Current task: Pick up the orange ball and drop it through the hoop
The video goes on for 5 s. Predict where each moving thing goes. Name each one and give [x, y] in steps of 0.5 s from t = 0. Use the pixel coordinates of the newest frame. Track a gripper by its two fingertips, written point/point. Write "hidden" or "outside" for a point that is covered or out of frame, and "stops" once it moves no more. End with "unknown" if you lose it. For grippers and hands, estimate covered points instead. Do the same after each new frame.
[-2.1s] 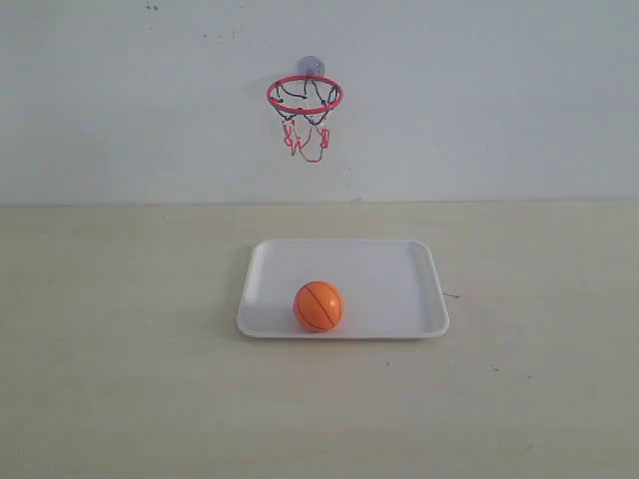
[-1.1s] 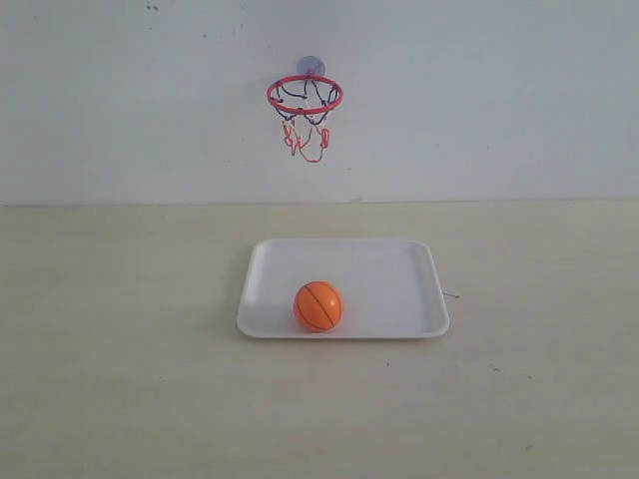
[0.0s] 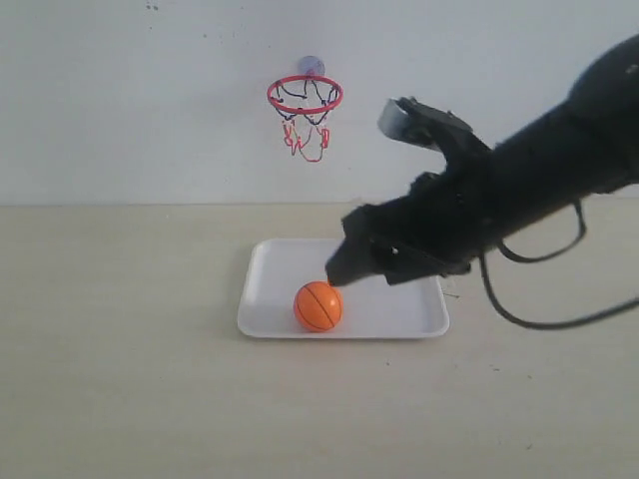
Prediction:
orange ball: [318, 306] [318, 306] [318, 306] [312, 308] [309, 292] [315, 165] [319, 66] [322, 71] [335, 58] [325, 51] [317, 46]
robot's right gripper: [333, 283]/[387, 281] [281, 258]/[336, 252] [277, 289]/[331, 282] [285, 314]/[336, 305] [290, 301]/[331, 292] [272, 91]/[318, 93] [297, 62]/[342, 64] [304, 75]/[347, 70] [315, 71]/[356, 67] [315, 63]/[356, 61] [298, 62]/[338, 62]

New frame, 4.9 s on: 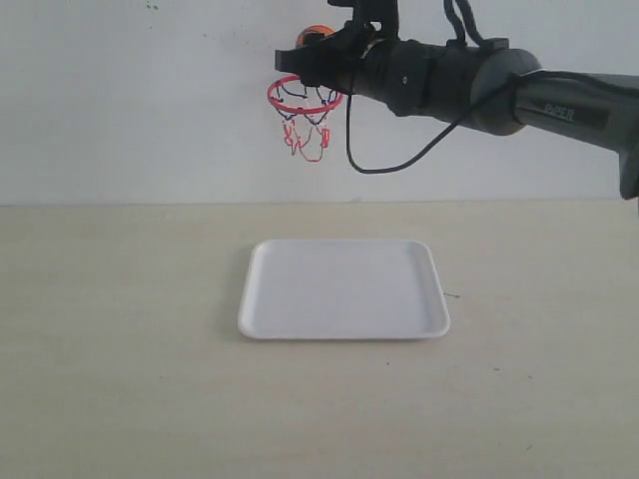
orange ball: [316, 45] [318, 49] [321, 74] [327, 177] [338, 201] [342, 203] [317, 199] [299, 201] [303, 202] [308, 203] [310, 201]
robot's right gripper: [296, 59]/[337, 58] [298, 62]/[338, 61] [288, 59]/[349, 59] [294, 70]/[356, 69] [332, 118]/[392, 107] [363, 211]/[421, 193] [423, 305]/[488, 281] [508, 467]/[510, 467] outside outside [563, 426]/[565, 425]

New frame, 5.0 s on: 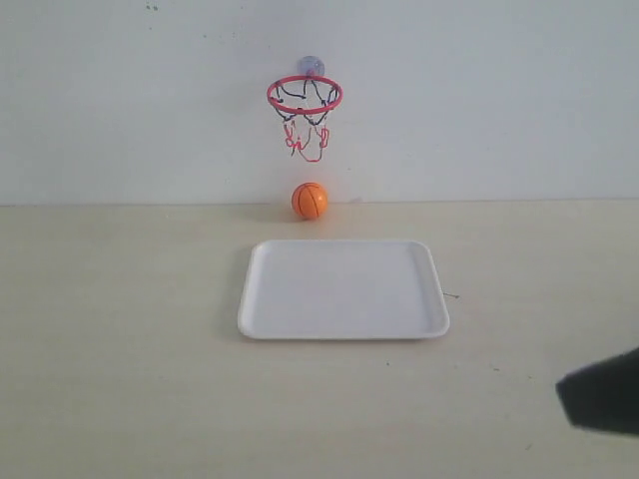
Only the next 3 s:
robot's right gripper: [563, 426]/[565, 425] outside outside outside outside stops

